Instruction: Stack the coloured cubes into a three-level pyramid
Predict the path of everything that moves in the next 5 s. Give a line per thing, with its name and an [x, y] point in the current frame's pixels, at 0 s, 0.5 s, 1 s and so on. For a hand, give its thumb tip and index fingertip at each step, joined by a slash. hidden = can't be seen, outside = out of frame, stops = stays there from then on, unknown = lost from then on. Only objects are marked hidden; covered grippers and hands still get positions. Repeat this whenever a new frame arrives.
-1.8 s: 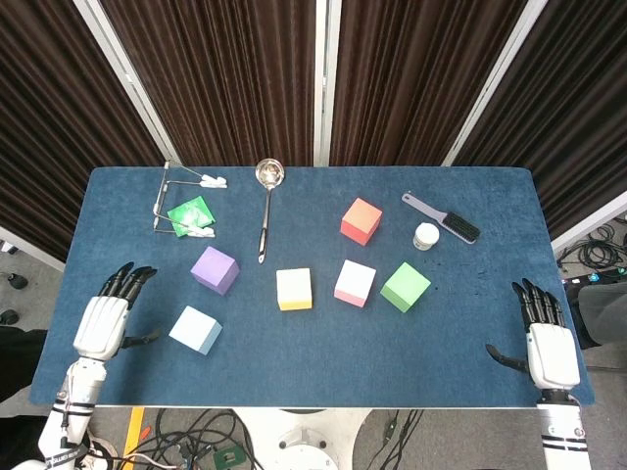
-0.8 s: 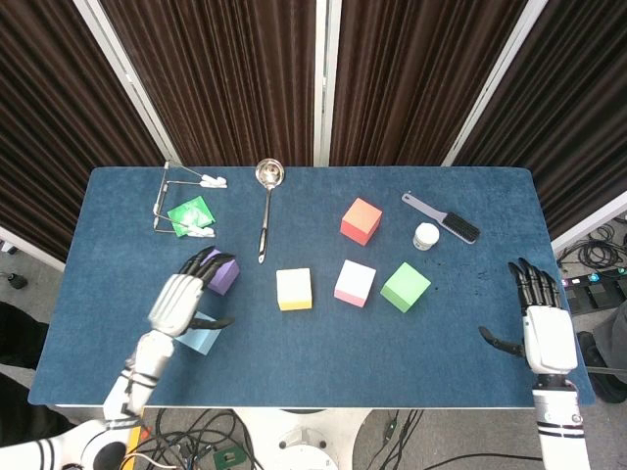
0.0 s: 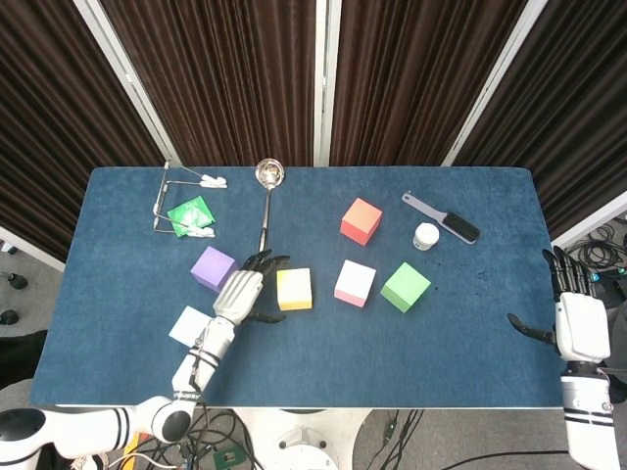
left robot hand: [286, 316]/[290, 258] [279, 311]/[280, 255] [285, 308]/[282, 252] [289, 306]/[286, 249] [293, 305]/[289, 248] [293, 305]/[290, 249] [292, 305]/[288, 249] [287, 304]/[285, 248] [284, 304]/[282, 247] [286, 304]/[286, 247] [292, 305]/[296, 248]
right robot hand: [507, 313]/[543, 250] [509, 313]/[544, 250] [506, 315]/[539, 253] [504, 318]/[536, 256] [503, 321]/[532, 258] [494, 318]/[523, 257] [461, 312]/[491, 254] [431, 309]/[458, 259] [420, 308]/[443, 264] [429, 296]/[453, 253] [450, 282]/[479, 239]

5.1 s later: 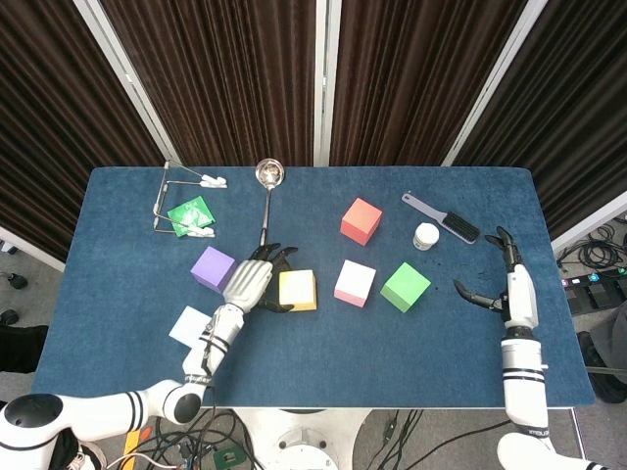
yellow cube: [298, 291] [304, 278] [313, 289] [325, 303] [321, 297] [323, 291] [327, 289] [330, 290] stops
pink cube: [355, 283] [355, 283] [355, 283] [361, 288] [362, 289] stops
left robot hand: [294, 305]/[298, 249] [300, 293]/[309, 237] [308, 303]/[321, 247] [319, 316]/[335, 260] [317, 311]/[329, 254] [320, 304]/[327, 248] [324, 302]/[329, 246] [327, 303]/[332, 247] [331, 303]/[334, 246] [332, 303]/[336, 247] [330, 304]/[337, 250]
right robot hand: [455, 280]/[485, 236] [471, 276]/[505, 232] [474, 276]/[507, 232] [479, 275]/[512, 234] [482, 276]/[516, 234] stops

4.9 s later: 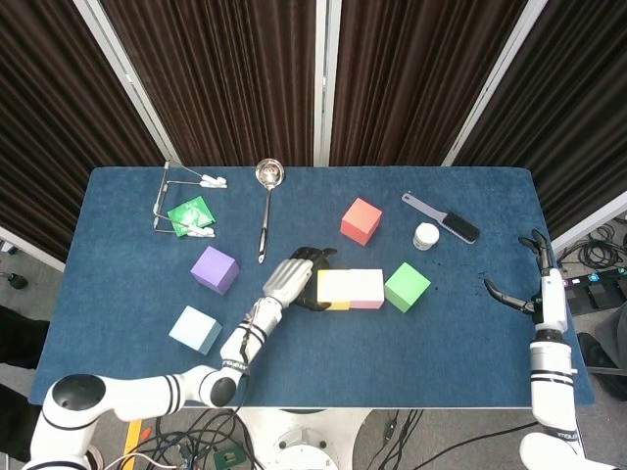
yellow cube: [334, 290] [334, 290] [334, 290] [334, 290] [334, 290] [332, 289] [330, 288] [328, 289] [325, 288] [320, 286] [320, 286]
pink cube: [366, 289] [366, 289] [366, 289] [366, 289] [366, 289] [365, 288] [363, 288] [362, 290] [359, 289] [354, 287] [353, 287]
left robot hand: [331, 304]/[337, 251] [327, 307]/[335, 250] [286, 294]/[291, 229] [164, 275]/[149, 209] [135, 288]/[110, 225] [119, 296]/[92, 234] [120, 298]/[93, 237] [124, 300]/[99, 240] stops
right robot hand: [485, 279]/[519, 237] [484, 280]/[518, 236] [470, 286]/[499, 238] [416, 308]/[409, 244] [388, 308]/[373, 252] [371, 304]/[355, 253] [368, 302]/[352, 253] [366, 304]/[351, 255] [363, 302]/[347, 254] [359, 300]/[343, 251] [358, 300]/[343, 251]

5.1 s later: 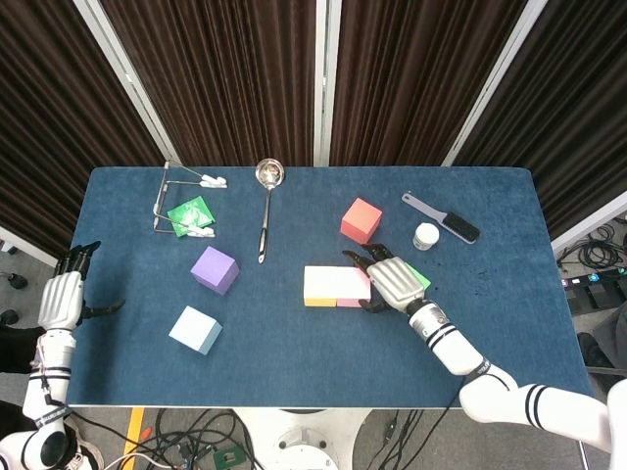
right robot hand: [359, 301]/[343, 252] [358, 300]/[342, 252] [358, 299]/[342, 251] [358, 299]/[342, 251] [361, 303]/[345, 252] [371, 304]/[355, 246] [400, 305]/[399, 244] [405, 305]/[410, 243] [406, 308]/[411, 245] [403, 307]/[409, 246] [407, 300]/[415, 239]

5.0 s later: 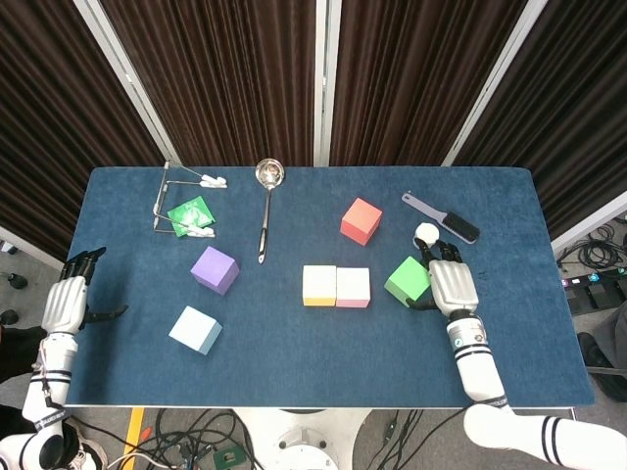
green cube: [409, 281] [420, 292] [428, 294] [432, 292] [429, 291] [417, 287] [393, 286] [389, 287] [386, 287] stops
left robot hand: [127, 305]/[106, 248] [137, 304]/[118, 246] [142, 302]/[124, 245] [141, 303]/[123, 245] [140, 304]/[122, 246] [137, 301]/[118, 243] [134, 301]/[113, 241] [130, 301]/[109, 242] stops
right robot hand: [407, 300]/[415, 239] [423, 309]/[412, 250] [434, 317]/[411, 258] [438, 315]/[416, 256] [433, 308]/[415, 252] [418, 301]/[400, 246] [393, 300]/[374, 247] [387, 300]/[369, 247] [383, 301]/[364, 248] stops

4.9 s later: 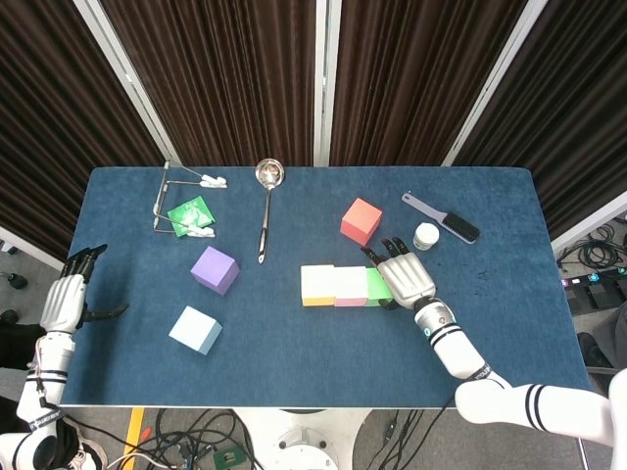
left robot hand: [128, 304]/[107, 245] [128, 304]/[107, 245] [133, 306]/[113, 244] [148, 299]/[130, 235] [172, 282]/[152, 223] [183, 281]/[162, 221] [150, 291]/[126, 229] [120, 301]/[88, 242] [121, 305]/[92, 247] stops
right robot hand: [378, 301]/[361, 248] [381, 302]/[362, 248] [387, 292]/[372, 232] [400, 273]/[394, 207] [416, 269]/[413, 202] [405, 274]/[397, 208] [351, 292]/[332, 232] [311, 298]/[288, 243] [312, 297]/[290, 242] [309, 298]/[287, 244] [310, 300]/[287, 246]

